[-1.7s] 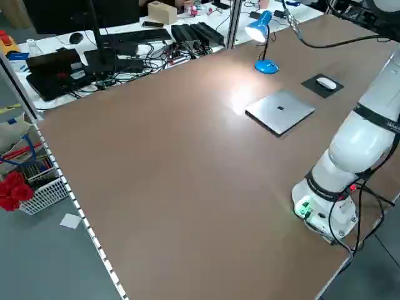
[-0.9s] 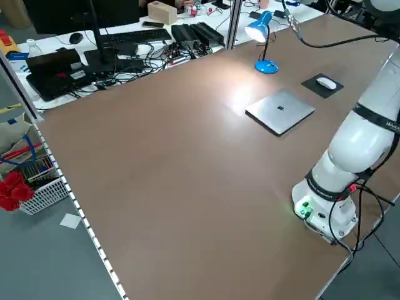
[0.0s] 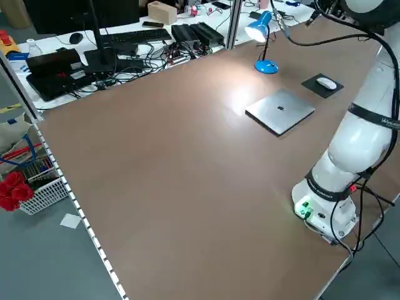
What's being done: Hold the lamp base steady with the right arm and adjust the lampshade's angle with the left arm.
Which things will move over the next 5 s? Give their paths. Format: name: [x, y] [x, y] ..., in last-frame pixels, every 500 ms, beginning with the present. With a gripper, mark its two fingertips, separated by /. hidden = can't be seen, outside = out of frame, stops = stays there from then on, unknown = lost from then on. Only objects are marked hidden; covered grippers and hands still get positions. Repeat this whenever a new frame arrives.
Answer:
left gripper: outside outside outside outside outside [257, 11]/[271, 9] [255, 14]/[273, 14] [255, 17]/[273, 18] [255, 18]/[273, 20] [255, 20]/[272, 22] [254, 21]/[272, 24]
right gripper: [306, 24]/[308, 26] [290, 37]/[293, 39] [273, 49]/[278, 52] [263, 57]/[268, 60] [262, 58]/[267, 61] stops

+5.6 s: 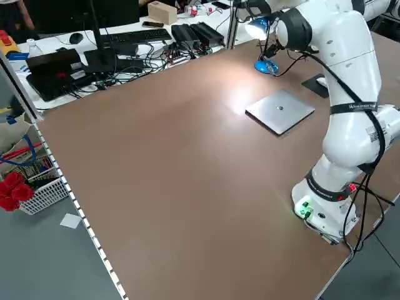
blue lampshade: [259, 27] [259, 27] [259, 27] [259, 27] [259, 27] [260, 27] [260, 27] [262, 27] [263, 27] [265, 27] [267, 27]

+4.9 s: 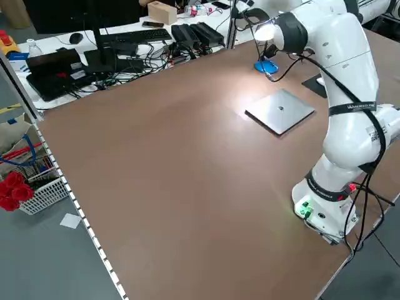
right gripper: [262, 59]/[265, 61] [262, 59]/[265, 61] [262, 59]/[265, 61] [262, 59]/[265, 61] [262, 59]/[265, 61] [260, 58]/[265, 61] [260, 58]/[265, 61] [259, 57]/[264, 61] [271, 47]/[275, 50] [279, 39]/[284, 43] outside

